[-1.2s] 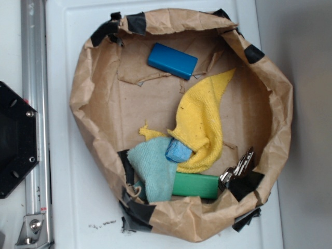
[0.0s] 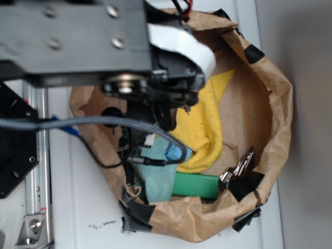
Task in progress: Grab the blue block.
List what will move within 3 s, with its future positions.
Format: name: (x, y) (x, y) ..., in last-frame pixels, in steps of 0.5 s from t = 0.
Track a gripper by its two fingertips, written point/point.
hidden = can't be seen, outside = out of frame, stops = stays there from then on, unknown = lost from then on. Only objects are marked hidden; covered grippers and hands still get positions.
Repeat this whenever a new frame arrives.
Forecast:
dark blue rectangular block: hidden hidden (172, 61) (172, 61) (173, 60) (164, 63) (156, 66)
robot's right gripper: (160, 67)/(149, 128) (178, 63)/(157, 110) (186, 36)/(167, 82) (189, 39)/(171, 81) (192, 45)/(178, 80) (177, 53)/(169, 85) (176, 47)/(181, 91)

